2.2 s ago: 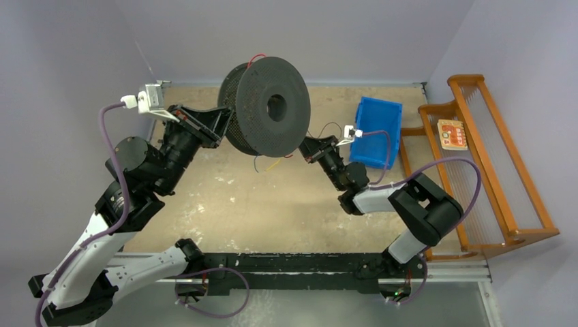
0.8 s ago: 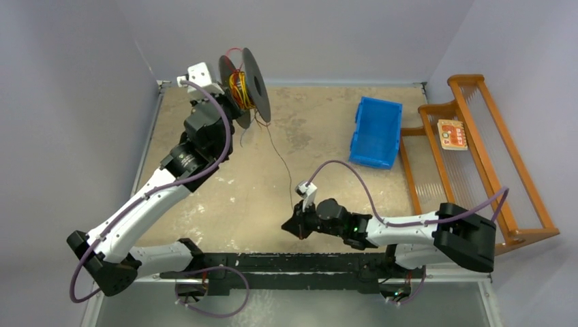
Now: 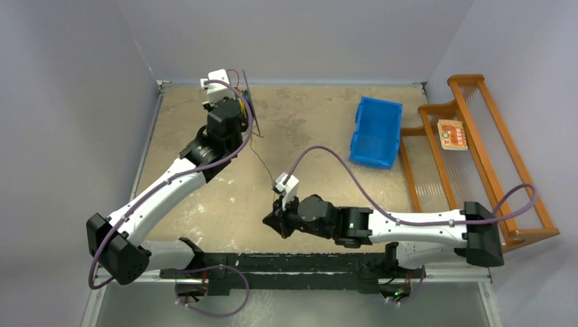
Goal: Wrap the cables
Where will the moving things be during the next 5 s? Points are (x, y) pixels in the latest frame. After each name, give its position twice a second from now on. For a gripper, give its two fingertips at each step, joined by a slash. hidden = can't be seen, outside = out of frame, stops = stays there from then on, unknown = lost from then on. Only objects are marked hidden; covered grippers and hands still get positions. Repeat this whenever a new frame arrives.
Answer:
dark grey cable spool: (240, 104) (242, 126) (249, 142) (255, 159) (259, 177) (260, 191) (260, 182) (264, 167) (261, 149) (251, 136) (250, 139)
thin black cable: (262, 163) (270, 166) (281, 156) (289, 145) (295, 135) (304, 142) (305, 150) (306, 164) (295, 170) (276, 177) (266, 174)
robot's left gripper: (226, 100)/(228, 100) (229, 119)/(231, 119) (241, 131)/(242, 131) (247, 143)/(249, 143) (254, 161)/(255, 161) (253, 178)/(254, 179) (244, 170)/(246, 171) (245, 156)/(246, 156) (237, 138)/(239, 138) (228, 131)/(229, 131) (230, 132)/(232, 131)
robot's right gripper: (263, 219)/(263, 219) (275, 203)/(275, 203) (288, 174)/(288, 174) (306, 141)/(306, 141) (315, 109)/(315, 109) (322, 120)/(322, 120) (317, 152)/(317, 152) (312, 173)/(312, 173) (293, 188)/(293, 188) (269, 197)/(269, 197) (260, 197)/(260, 197)

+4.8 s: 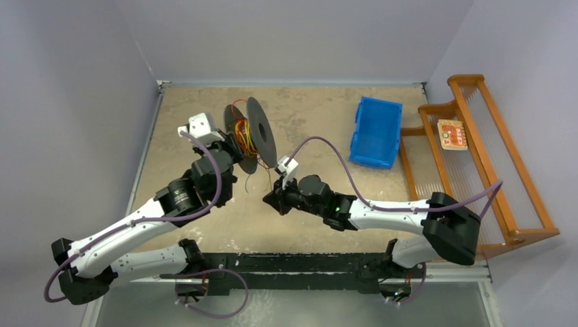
dark grey cable spool: (250, 135) (250, 147) (254, 163) (261, 172) (262, 181) (262, 190) (261, 197) (262, 204) (262, 209) (263, 209) (265, 197)
thin black cable: (268, 175) (264, 174) (266, 178) (269, 180) (270, 183) (272, 184) (275, 184) (277, 191) (278, 195) (280, 193) (285, 183)
robot's left gripper: (229, 131)/(231, 131) (235, 136)/(236, 136) (241, 143)/(242, 143) (252, 152)/(254, 152) (257, 159)/(258, 160) (265, 166)/(266, 167) (269, 172)/(270, 173) (274, 185)/(275, 186) (273, 191)/(274, 192) (273, 188)/(274, 189) (272, 177)/(273, 178)
robot's right gripper: (263, 199)/(263, 199) (256, 191)/(256, 191) (262, 186)/(262, 186) (265, 181)/(265, 181) (265, 181)/(265, 181) (269, 184)/(269, 184) (274, 180)/(274, 180) (281, 184)/(281, 184) (281, 192)/(281, 192) (284, 186)/(285, 185) (292, 177)/(299, 172)

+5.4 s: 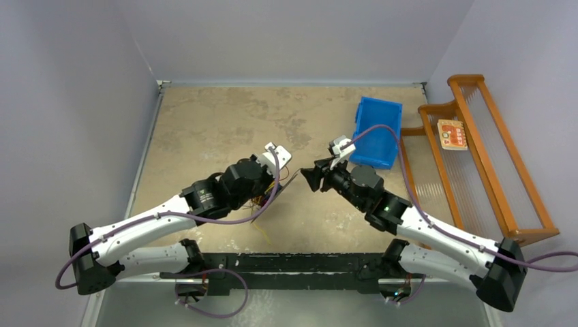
dark grey cable spool: (266, 189) (267, 187) (265, 186) (262, 179) (257, 169) (254, 154) (254, 151) stops
robot's left gripper: (271, 168)/(272, 169) (272, 164)/(273, 165) (270, 163)/(271, 164) (267, 158)/(268, 159) (268, 145)/(269, 146) (263, 131)/(264, 132) (268, 130)/(268, 131) (273, 131)/(274, 132) (274, 130)/(276, 137) (276, 133)/(283, 145) (284, 139)/(294, 153)
robot's right gripper: (302, 168)/(314, 161) (307, 169)/(321, 161) (304, 180)/(323, 169) (306, 185)/(324, 174) (318, 177)/(339, 170) (326, 173)/(347, 169) (327, 175)/(348, 171) stops

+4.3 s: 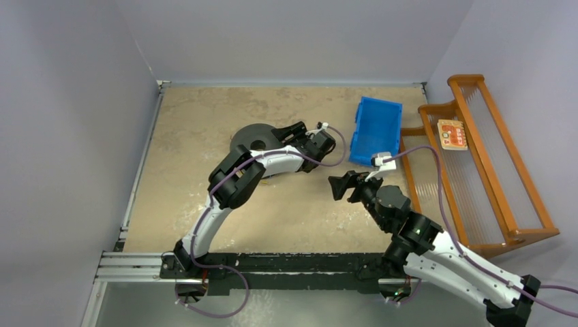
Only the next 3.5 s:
robot's left gripper: (274, 130)/(280, 141) (282, 137)/(291, 151) (285, 138)/(297, 151) (289, 132)/(304, 145) (286, 121)/(304, 132) (247, 96)/(270, 99) (226, 112)/(252, 114) (190, 133)/(218, 133)
robot's right gripper: (330, 176)/(352, 173) (328, 177)/(351, 173) (331, 176)/(353, 173) (333, 177)/(355, 174) (332, 178)/(354, 175) (317, 179)/(341, 173) (321, 153)/(345, 150) (344, 136)/(371, 138)

